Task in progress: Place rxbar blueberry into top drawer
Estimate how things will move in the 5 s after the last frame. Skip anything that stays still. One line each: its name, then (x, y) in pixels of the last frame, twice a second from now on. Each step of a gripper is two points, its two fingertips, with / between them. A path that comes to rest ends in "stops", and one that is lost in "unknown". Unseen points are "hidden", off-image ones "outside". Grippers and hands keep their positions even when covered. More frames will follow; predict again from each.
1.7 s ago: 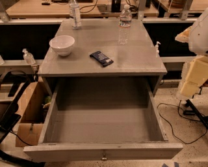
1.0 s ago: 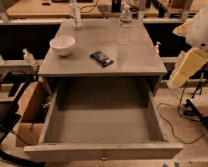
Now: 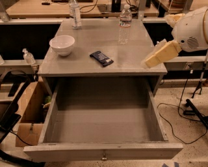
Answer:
robot gripper with yellow fingers: (143, 65)/(165, 18) (135, 59)/(159, 16) (127, 53)/(153, 14) (111, 49)/(136, 20) (101, 51)/(125, 27) (97, 54)/(120, 32) (95, 57)/(117, 37) (93, 61)/(114, 42) (89, 67)/(110, 50) (91, 65)/(108, 51) (93, 63)/(106, 52)

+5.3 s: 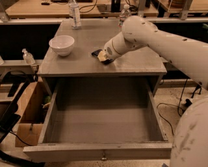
dark blue rxbar blueberry bar: (103, 56) (103, 57) (102, 57) (102, 57) (102, 57) (103, 56) (106, 53) (123, 36) (126, 41) (125, 56) (115, 87)
robot gripper with yellow fingers: (99, 58)/(104, 53) (99, 58)/(103, 53) (99, 58)/(103, 53) (99, 58)/(103, 53) (99, 58)/(103, 53) (100, 58)/(104, 53) (102, 55)/(107, 50) (120, 39)/(125, 32) (123, 44)/(129, 36) (123, 60)/(129, 50) (113, 91)/(119, 80)

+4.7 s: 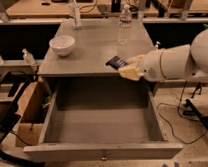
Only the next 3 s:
dark blue rxbar blueberry bar: (123, 68) (112, 96) (107, 107) (104, 108) (103, 110) (104, 114) (106, 122)
robot gripper with yellow fingers: (120, 71)/(126, 61) (110, 100)/(115, 90) (105, 110)/(110, 100) (103, 111)/(108, 102) (102, 113)/(106, 103) (101, 117)/(106, 104) (98, 124)/(107, 101)

